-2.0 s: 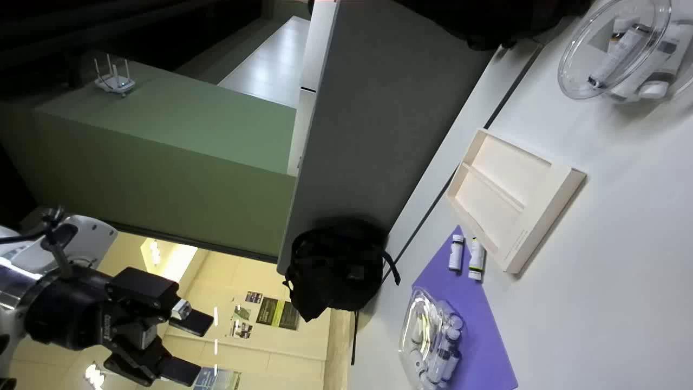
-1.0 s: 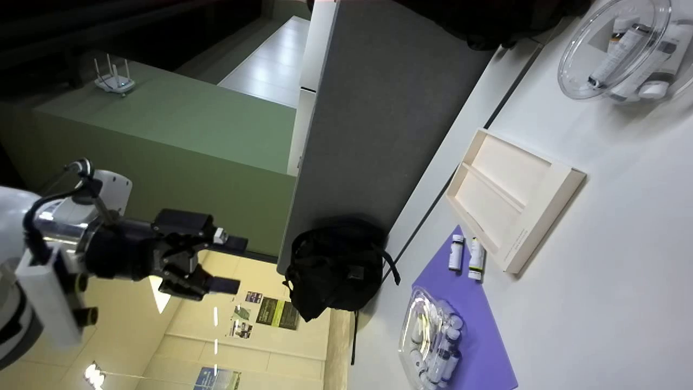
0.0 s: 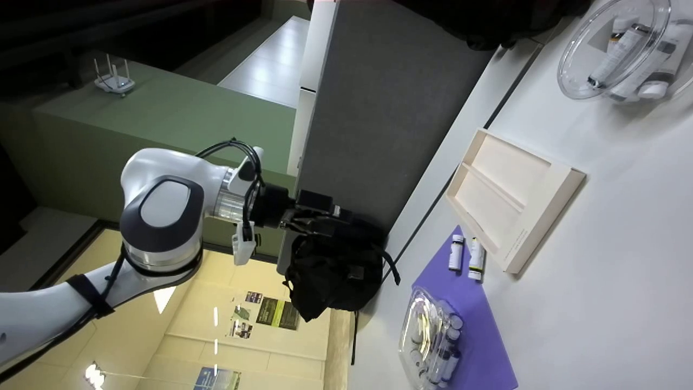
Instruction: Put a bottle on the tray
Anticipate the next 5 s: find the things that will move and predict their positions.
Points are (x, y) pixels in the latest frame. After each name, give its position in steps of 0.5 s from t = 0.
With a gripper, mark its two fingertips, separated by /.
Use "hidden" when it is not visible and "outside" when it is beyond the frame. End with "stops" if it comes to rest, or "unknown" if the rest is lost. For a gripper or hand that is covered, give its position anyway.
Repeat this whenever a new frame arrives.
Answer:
white bottle with dark cap: (456, 252) (456, 252) (456, 252) (456, 252) (456, 252) (450, 239) (445, 226) (443, 212) (452, 194) (451, 192) (446, 185)
gripper: (350, 217)/(334, 231) (375, 222)/(355, 231) (437, 250)/(410, 249) (458, 260)/(430, 259) (461, 260)/(439, 260) (460, 257)/(449, 257) (441, 241)/(430, 242) (453, 211)/(441, 221) (457, 185)/(449, 201) (457, 184)/(450, 201) (448, 172)/(444, 191)

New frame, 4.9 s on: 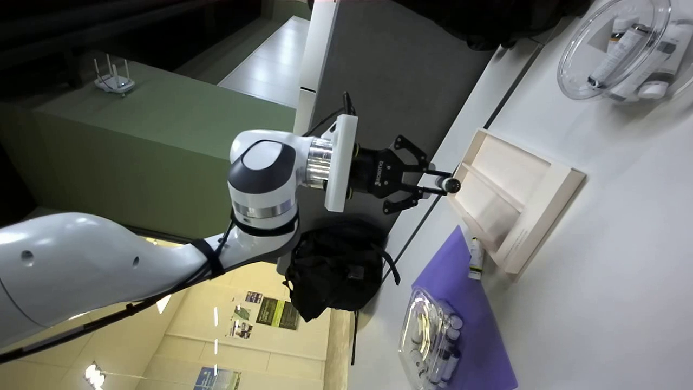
white bottle with dark cap: (446, 184) (442, 190) (440, 193) (440, 196) (481, 221) (487, 223) (488, 218) (503, 209) (505, 207) (505, 197) (508, 192)
white bottle with yellow band: (476, 259) (476, 259) (476, 259) (476, 259) (476, 259) (473, 259) (473, 259) (474, 259) (484, 260) (492, 260) (494, 260)
wooden tray: (512, 198) (512, 198) (512, 198) (512, 198) (512, 198) (507, 198) (508, 196) (517, 186) (517, 183) (515, 177) (516, 174)
gripper: (449, 173)/(445, 193) (440, 176)/(439, 194) (441, 183)/(440, 199) (440, 186)/(442, 199) (477, 209)/(482, 221) (484, 214)/(489, 225) (487, 203)/(492, 214) (505, 195)/(510, 207) (508, 196)/(514, 205) (499, 187)/(508, 191) (508, 182)/(516, 184)

